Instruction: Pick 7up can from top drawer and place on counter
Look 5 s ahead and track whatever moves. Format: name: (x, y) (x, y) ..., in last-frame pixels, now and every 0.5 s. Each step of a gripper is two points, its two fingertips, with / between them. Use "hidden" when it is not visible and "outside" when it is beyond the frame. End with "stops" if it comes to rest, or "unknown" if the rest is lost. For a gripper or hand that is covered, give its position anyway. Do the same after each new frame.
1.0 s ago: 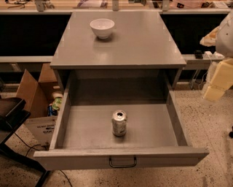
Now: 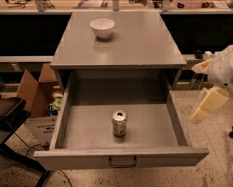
silver 7up can: (119, 123) (119, 123) (119, 123) (119, 123) (119, 123) (119, 123) (119, 123) (118, 123) (118, 122) (120, 110) (125, 84)
robot gripper with yellow fingers: (192, 121)/(192, 69) (168, 124)/(172, 79) (156, 126)/(162, 84) (147, 128)/(154, 88) (138, 130)/(145, 90) (128, 133)/(133, 95) (122, 132)/(126, 100) (117, 130)/(120, 104) (112, 128)/(114, 109) (115, 116)/(117, 96) (118, 88)/(122, 68)

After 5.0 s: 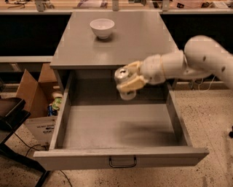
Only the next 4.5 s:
silver 7up can: (125, 84) (128, 62) (133, 39) (131, 42) (130, 45) (129, 46) (130, 47) (131, 45) stops
robot gripper with yellow fingers: (118, 88)/(122, 68) (120, 62)/(125, 47) (124, 37)/(130, 26) (123, 40)/(130, 28) (121, 44)/(129, 31) (121, 47)/(129, 33) (122, 47)/(130, 33) (121, 54)/(138, 29) (120, 56)/(139, 27) (140, 52)/(168, 10)

